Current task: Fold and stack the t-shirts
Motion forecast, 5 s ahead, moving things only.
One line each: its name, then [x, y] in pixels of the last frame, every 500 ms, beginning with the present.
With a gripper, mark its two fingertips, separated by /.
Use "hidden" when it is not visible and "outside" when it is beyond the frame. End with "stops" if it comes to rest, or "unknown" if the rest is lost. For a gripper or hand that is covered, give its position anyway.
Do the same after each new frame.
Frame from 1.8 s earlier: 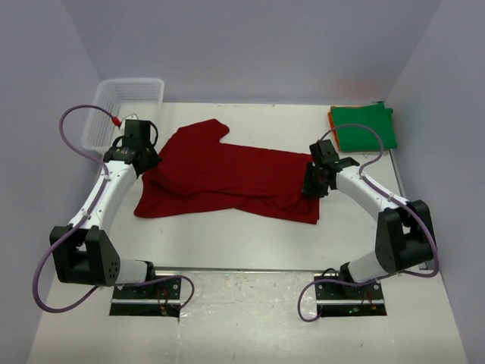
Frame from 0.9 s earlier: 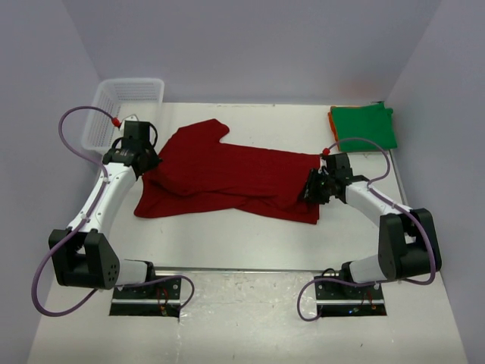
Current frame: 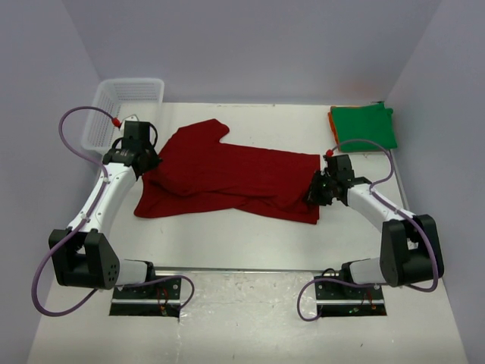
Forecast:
red t-shirt: [226, 178] [226, 178] [226, 178] [226, 178] [226, 178] [228, 176] [233, 173] stops
robot's right gripper: [303, 199]/[306, 201] [301, 197]/[305, 199] [299, 196]/[302, 197] [301, 198]/[304, 199] [299, 201]/[301, 202] [301, 190]/[301, 190] [316, 146]/[316, 146] [327, 149]/[327, 149] [312, 214]/[312, 214] [299, 211]/[299, 211] [299, 158]/[299, 158]

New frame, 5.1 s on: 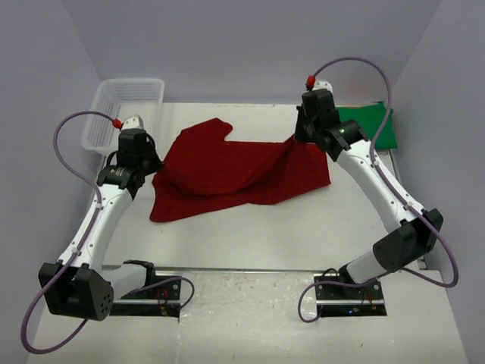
red t-shirt: [233, 170] [227, 151] [216, 152] [242, 175] [318, 153] [328, 145] [318, 154] [316, 157] [317, 158] [315, 158] [245, 151]
robot's left gripper: [157, 160]/[157, 160] [132, 116]/[132, 116] [27, 105]/[27, 105] [74, 27]/[74, 27] [136, 21]/[136, 21] [232, 145]/[239, 146] [258, 174]/[271, 176] [274, 170]/[284, 171] [278, 169]/[281, 169] [276, 170]/[276, 170] [204, 103]/[204, 103]
robot's right gripper: [299, 132]/[299, 132] [320, 89]/[320, 89] [339, 100]/[339, 100] [385, 27]/[385, 27] [338, 24]/[338, 24] [332, 33]/[332, 33] [309, 62]/[309, 62] [310, 65]/[310, 65] [316, 65]/[316, 65] [334, 64]/[334, 64] [325, 72]/[325, 72]

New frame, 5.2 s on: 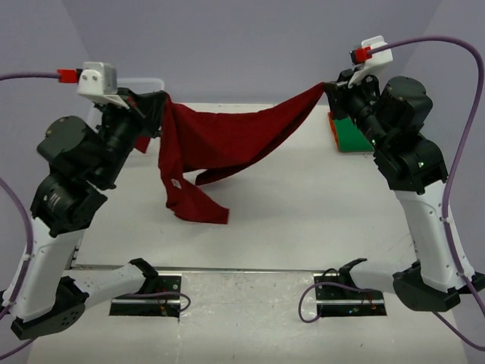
red t-shirt: [218, 149] [254, 173] [230, 192] [247, 198] [257, 168] [229, 153] [224, 161] [231, 173] [238, 184] [230, 161] [224, 161]
robot's left gripper: [167, 91]/[167, 91] [122, 89]/[122, 89] [53, 97]/[53, 97] [106, 80]/[106, 80] [185, 88]/[185, 88] [118, 72]/[118, 72] [71, 74]/[71, 74] [200, 95]/[200, 95] [190, 110]/[190, 110] [170, 85]/[170, 85] [169, 91]/[191, 91]
robot's right gripper: [326, 82]/[326, 82] [386, 117]/[386, 117] [385, 142]/[385, 142] [408, 139]/[408, 139] [340, 91]/[340, 91] [367, 99]/[367, 99] [378, 114]/[378, 114] [309, 101]/[309, 101] [310, 105]/[310, 105] [311, 88]/[311, 88] [308, 101]/[328, 99]

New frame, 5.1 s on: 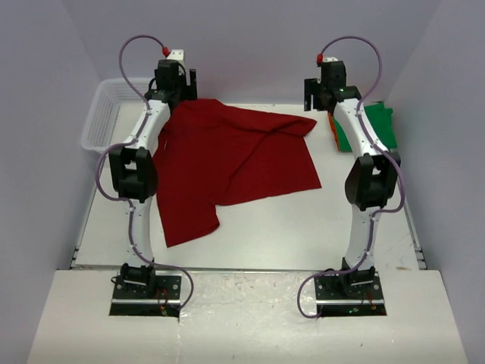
red t-shirt: [224, 162] [224, 162] [222, 162] [221, 163] [218, 164] [217, 166] stops
robot's left gripper: [172, 92]/[194, 92] [278, 126]/[278, 126] [301, 173]/[301, 173] [286, 183]/[286, 183] [270, 195]/[270, 195] [265, 202]/[265, 202] [266, 206]/[266, 206] [265, 208]/[265, 208] [264, 208]/[264, 208] [262, 211]/[262, 211] [258, 209]/[258, 209]
robot's right gripper: [310, 106]/[330, 105] [328, 154]/[328, 154] [319, 171]/[319, 171] [307, 172]/[322, 180] [296, 204]/[303, 207] [293, 215]/[302, 218] [283, 217]/[293, 219] [280, 221]/[288, 223] [278, 223]/[286, 225] [280, 225]/[283, 226] [283, 228]/[283, 228]

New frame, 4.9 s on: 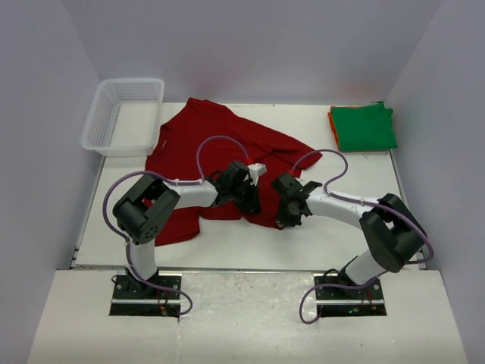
red t-shirt: [216, 169] [217, 170] [214, 165] [223, 162] [231, 159] [235, 158] [236, 158] [236, 158] [236, 158] [235, 158] [238, 148]
robot's left gripper: [260, 211]/[260, 211] [225, 185]/[243, 188] [190, 206]/[193, 206] [188, 212]/[189, 212] [193, 220]/[203, 220] [190, 238]/[201, 238] [197, 246]/[210, 246] [202, 248]/[214, 249] [206, 249]/[211, 249] [205, 248]/[205, 248] [207, 193]/[207, 193]
robot's right gripper: [281, 227]/[281, 227] [292, 222]/[292, 222] [301, 178]/[301, 178] [312, 152]/[312, 152] [317, 134]/[317, 134] [327, 136]/[327, 136] [327, 136]/[327, 136] [327, 141]/[327, 141] [326, 140]/[326, 140] [325, 140]/[325, 140] [315, 131]/[315, 131]

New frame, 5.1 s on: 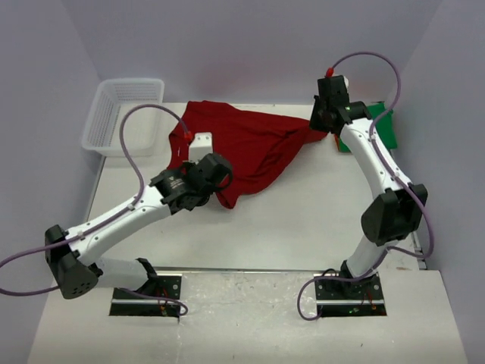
red t-shirt: [239, 146] [242, 136] [209, 146] [212, 181] [219, 193] [245, 183] [254, 171] [256, 166] [216, 113] [221, 189] [244, 179]
robot's left gripper: [205, 179]/[205, 179] [138, 106]/[138, 106] [51, 59]/[51, 59] outside [114, 37]/[114, 37] [207, 80]/[207, 80] [195, 88]/[195, 88] [188, 81]/[188, 81] [40, 35]/[40, 35] [97, 52]/[97, 52] [194, 69]/[194, 69]
robot's right gripper: [316, 126]/[316, 126] [339, 82]/[339, 82] [379, 84]/[379, 84] [418, 123]/[418, 123] [371, 107]/[371, 107] [332, 111]/[332, 111] [333, 106]/[333, 106] [340, 98]/[340, 98] [415, 84]/[415, 84] [376, 117]/[376, 117] [328, 92]/[328, 92]

